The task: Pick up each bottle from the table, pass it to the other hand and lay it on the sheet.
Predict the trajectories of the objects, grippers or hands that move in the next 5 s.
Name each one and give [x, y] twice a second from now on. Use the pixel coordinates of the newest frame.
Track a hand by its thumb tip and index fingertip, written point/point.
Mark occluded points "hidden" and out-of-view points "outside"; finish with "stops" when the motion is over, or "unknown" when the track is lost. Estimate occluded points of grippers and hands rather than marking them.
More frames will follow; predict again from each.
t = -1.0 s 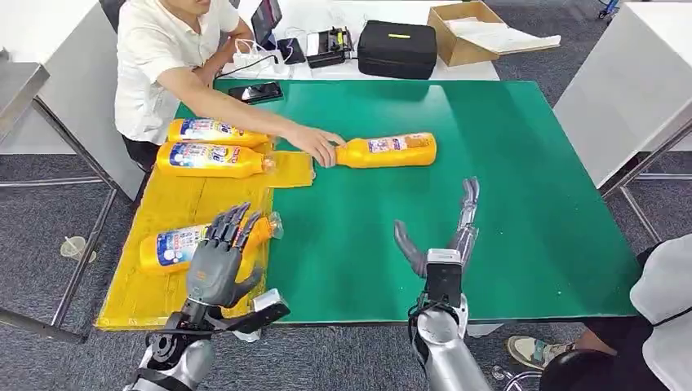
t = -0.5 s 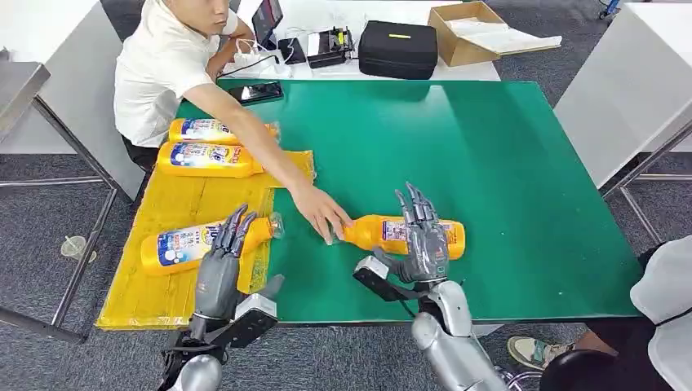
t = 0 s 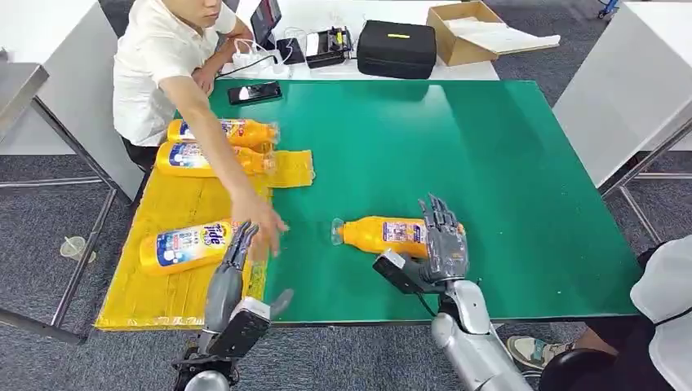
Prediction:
orange detergent bottle: [401, 235] [406, 234] [408, 233] [408, 232] [403, 216] [395, 216] [365, 229] [335, 236] [305, 243] [280, 248] [274, 246]
orange detergent bottle: [208, 243] [204, 191] [204, 181] stops
left robot hand: [290, 291]/[257, 225] [292, 296]/[259, 229] [298, 298]/[258, 231] [297, 297]/[259, 231] [301, 291]/[262, 225] [302, 287]/[263, 224] [297, 280]/[258, 227] [299, 273]/[261, 219] [301, 267]/[264, 212] [302, 260]/[267, 207] [298, 253]/[263, 210]
right robot hand: [396, 254]/[421, 201] [404, 259]/[428, 210] [421, 257]/[446, 206] [423, 254]/[446, 206] [417, 237]/[439, 206] [413, 243]/[429, 208] [390, 265]/[399, 221] [361, 274]/[369, 228] [332, 283]/[339, 235] [307, 292]/[314, 240] [299, 300]/[309, 242]
human hand on the right: [288, 229]/[277, 254] [254, 198]/[239, 209] [275, 154]/[270, 170] [317, 110]/[320, 120] stops

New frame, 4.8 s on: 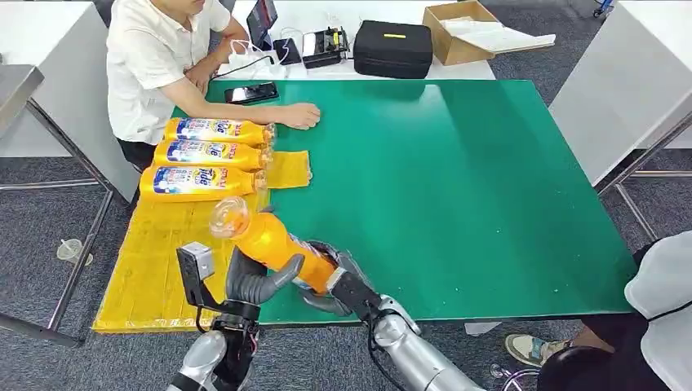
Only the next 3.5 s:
orange detergent bottle: [277, 247] [269, 245] [240, 234] [220, 245] [200, 255] [201, 250] [202, 246] [203, 242]
left robot hand: [301, 256]/[271, 207] [295, 249]/[251, 215] [264, 255]/[234, 208] [252, 261]/[231, 218] [240, 267]/[228, 227] [238, 268]/[232, 225] [235, 269]/[235, 223] [234, 270]/[238, 221]
right robot hand: [302, 295]/[308, 242] [294, 307]/[309, 241] [332, 280]/[353, 230] [348, 268]/[375, 223] [364, 256]/[397, 216] [366, 258]/[403, 216] [367, 259]/[409, 216] [368, 260]/[414, 216]

